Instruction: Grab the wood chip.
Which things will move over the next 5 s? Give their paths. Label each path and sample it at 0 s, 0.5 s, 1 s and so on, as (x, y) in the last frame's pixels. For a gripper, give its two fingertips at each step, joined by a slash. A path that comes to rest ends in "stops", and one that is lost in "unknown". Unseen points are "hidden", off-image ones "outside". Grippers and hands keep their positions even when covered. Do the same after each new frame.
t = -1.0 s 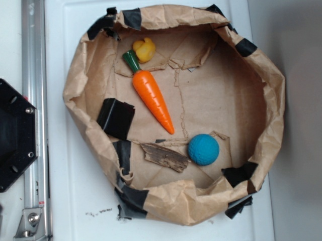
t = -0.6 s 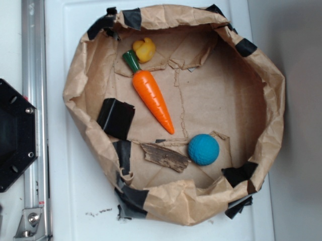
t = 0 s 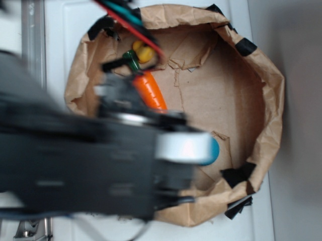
orange toy carrot: (149, 93) (149, 93) (149, 93) (149, 93) (149, 93) (152, 91) (152, 91) (152, 91) (152, 91) (153, 91) (155, 90)
robot's right gripper: (132, 110)/(142, 166) (172, 118)/(177, 161) (142, 87)/(147, 132) (161, 120)/(163, 162) (172, 152)/(169, 194) (157, 130)/(157, 163) (159, 129)/(160, 145) (167, 130)/(162, 163) (169, 129)/(162, 171) (159, 126)/(151, 168) (178, 118)/(171, 160)

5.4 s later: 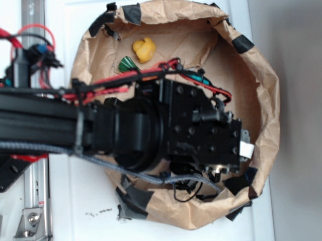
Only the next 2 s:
blue dimpled ball: hidden hidden (213, 140) (210, 121) (217, 104)
robot's right gripper: (190, 126)/(183, 162) (182, 132)/(175, 168) (179, 139)/(174, 167) (173, 133)/(170, 156) (144, 93)/(147, 123)

